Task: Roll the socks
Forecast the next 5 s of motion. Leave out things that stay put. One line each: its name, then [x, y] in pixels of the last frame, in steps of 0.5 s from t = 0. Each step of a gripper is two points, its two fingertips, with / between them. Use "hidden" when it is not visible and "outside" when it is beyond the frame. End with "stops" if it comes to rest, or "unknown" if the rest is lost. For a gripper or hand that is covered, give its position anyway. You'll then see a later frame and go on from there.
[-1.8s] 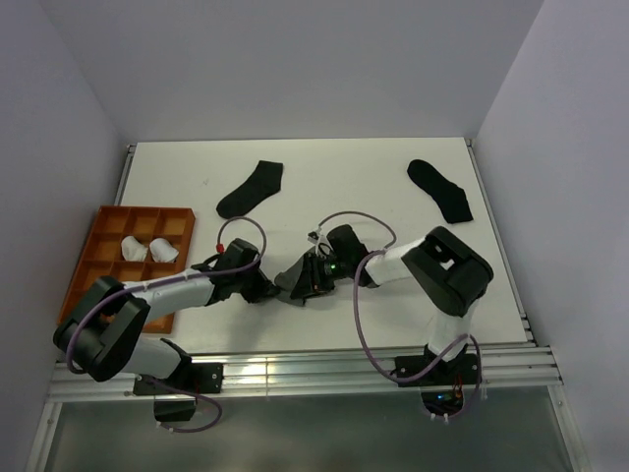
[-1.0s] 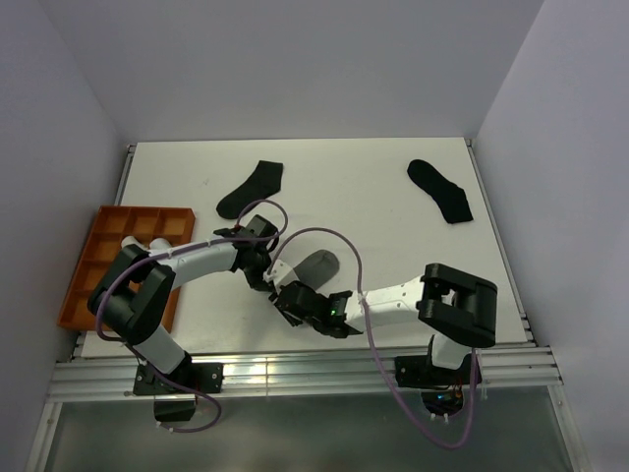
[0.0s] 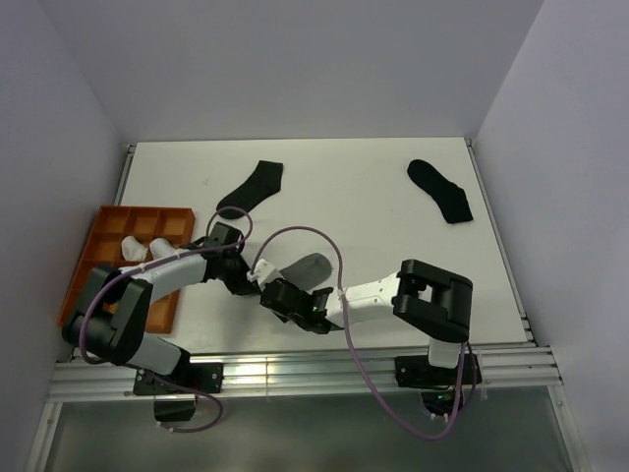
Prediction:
gray sock: [297, 274] [302, 279] [308, 278] [311, 277] [313, 276] [312, 276] [307, 275] [300, 273] stops
robot's left gripper: [260, 290]/[262, 289] [251, 280]/[264, 265] [267, 297]/[280, 285] [279, 294]/[291, 284] [289, 287]/[293, 284] [288, 284]/[290, 283] [276, 284]/[278, 283] [270, 286]/[272, 285] stops
robot's right gripper: [278, 301]/[279, 299] [293, 298]/[293, 298] [301, 297]/[302, 297] [303, 296]/[304, 296] [304, 295]/[304, 296] [305, 288]/[312, 288] [307, 281]/[317, 278] [304, 258]/[312, 256] [302, 258]/[309, 255] [282, 285]/[291, 278] [289, 293]/[291, 292]

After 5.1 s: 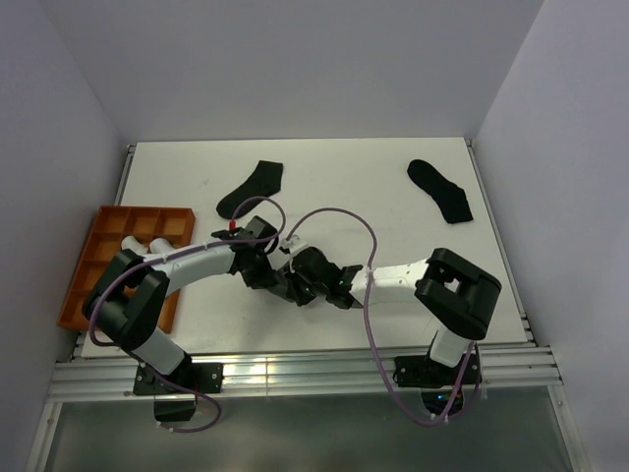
robot's left gripper: [268, 286]/[271, 284] [256, 283]/[274, 272] [269, 282]/[283, 272] [271, 288]/[284, 280] [273, 285]/[286, 279] [272, 289]/[284, 285] [276, 284]/[286, 280] [277, 283]/[287, 278] [280, 280]/[289, 276] [286, 277]/[289, 275] [279, 279]/[282, 277]
robot's right gripper: [290, 293]/[290, 293] [300, 289]/[300, 289] [303, 291]/[303, 291] [302, 292]/[302, 292] [302, 292]/[302, 292] [302, 292]/[302, 292] [302, 292]/[302, 292] [302, 292]/[302, 292] [302, 292]/[302, 292] [303, 289]/[305, 289] [294, 285]/[303, 279]

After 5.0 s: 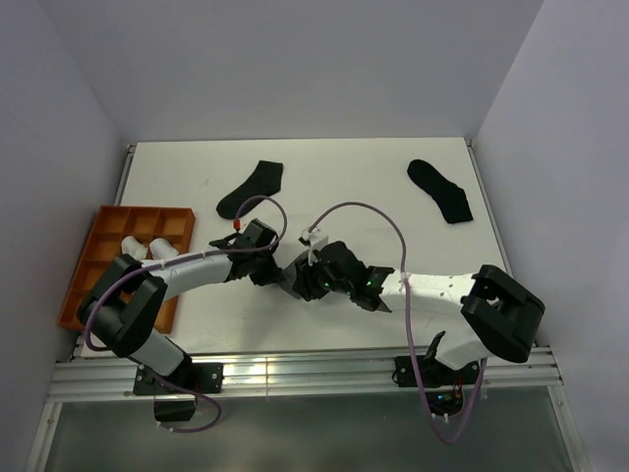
gray sock: [306, 271] [303, 271] [301, 271] [296, 268] [290, 273] [293, 272] stops
robot's left gripper: [279, 279]/[282, 278] [277, 282]/[280, 280] [276, 282]/[279, 280] [261, 286]/[280, 276] [256, 275]/[274, 262] [263, 289]/[279, 277] [270, 287]/[282, 278] [278, 281]/[284, 276] [278, 279]/[282, 276] [273, 282]/[278, 279] [273, 283]/[278, 280]
robot's right gripper: [294, 287]/[302, 281] [281, 295]/[290, 287] [286, 290]/[289, 288] [286, 287]/[286, 287] [287, 290]/[287, 290] [290, 288]/[290, 288] [292, 287]/[292, 287] [295, 286]/[295, 286] [293, 280]/[301, 277] [280, 292]/[290, 282] [286, 293]/[289, 290]

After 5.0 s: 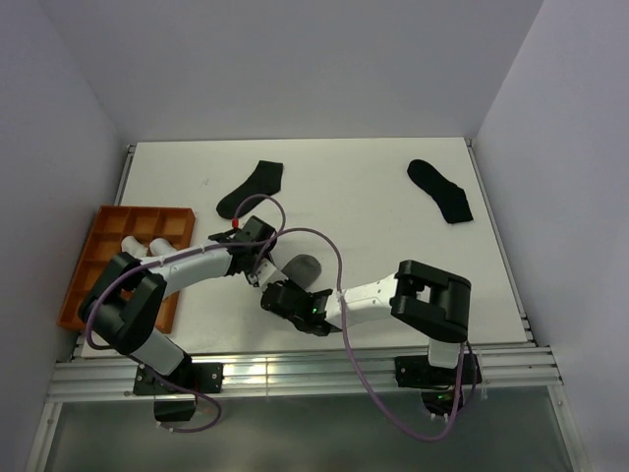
gray sock: [297, 273] [295, 275] [291, 277] [293, 278] [296, 278] [297, 277] [294, 279] [290, 281] stops
robot's left gripper: [272, 283]/[278, 280] [254, 280]/[273, 268] [253, 277]/[271, 263] [265, 288]/[281, 276] [271, 284]/[283, 275] [281, 277]/[285, 274] [273, 283]/[277, 281] [270, 285]/[274, 283] [269, 283]/[275, 281] [262, 282]/[281, 274] [253, 271]/[270, 256]
robot's right gripper: [286, 293]/[289, 290] [291, 291]/[293, 289] [289, 290]/[290, 289] [290, 291]/[291, 291] [293, 289]/[294, 289] [295, 286]/[297, 287] [289, 287]/[299, 281] [277, 297]/[287, 287] stops

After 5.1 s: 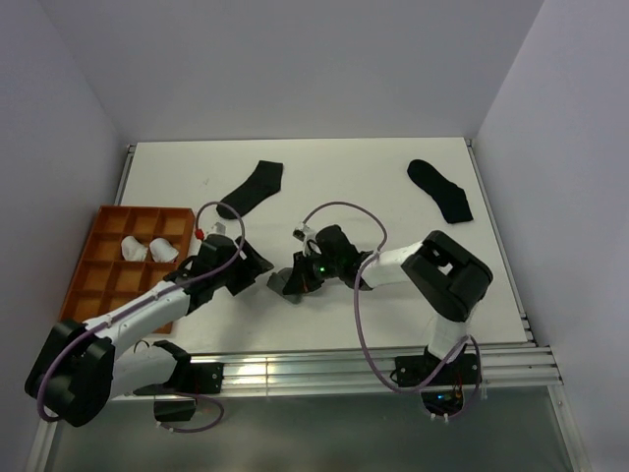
robot's left gripper: [254, 279]/[272, 265] [263, 289]/[278, 277] [270, 286]/[278, 279] [273, 282]/[279, 278] [272, 281]/[280, 277] [274, 280]/[282, 277] [260, 282]/[279, 272] [261, 284]/[277, 271] [263, 290]/[275, 280] [270, 283]/[277, 278] [269, 282]/[278, 277]
robot's right gripper: [285, 291]/[285, 291] [285, 292]/[285, 292] [285, 291]/[285, 291] [286, 284]/[295, 281] [281, 293]/[292, 282] [284, 297]/[287, 292] [288, 297]/[292, 294] [285, 298]/[287, 297] [285, 299]/[287, 299] [288, 292]/[294, 290] [276, 292]/[289, 279]

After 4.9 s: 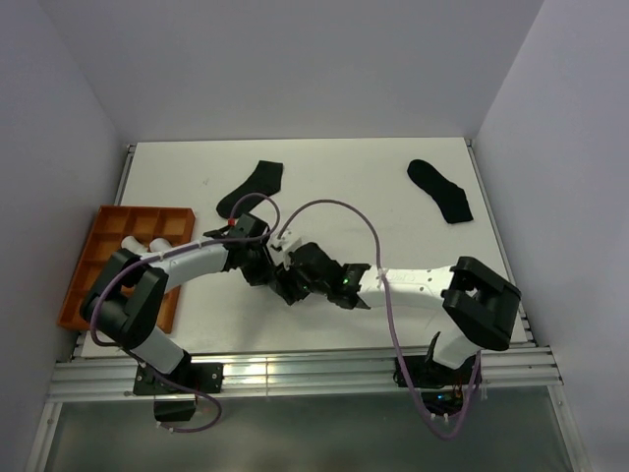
gray sock: [284, 286] [283, 285] [283, 283] [282, 279] [282, 277] [281, 280] [283, 283] [285, 284] [283, 284] [266, 281] [200, 231]
robot's left gripper: [269, 282]/[278, 277] [269, 282]/[278, 277] [269, 281]/[278, 277] [268, 279]/[280, 274] [248, 266]/[268, 254] [260, 289]/[276, 275] [270, 285]/[282, 275] [273, 281]/[284, 270] [281, 276]/[285, 272] [261, 274]/[266, 270] [178, 223]/[183, 218]
robot's right gripper: [277, 289]/[290, 278] [276, 298]/[284, 288] [279, 295]/[288, 285] [286, 287]/[287, 287] [287, 280]/[287, 280] [281, 284]/[281, 284] [283, 285]/[283, 285] [284, 286]/[284, 286] [286, 283]/[287, 284] [301, 262]/[315, 261] [323, 269]/[343, 262]

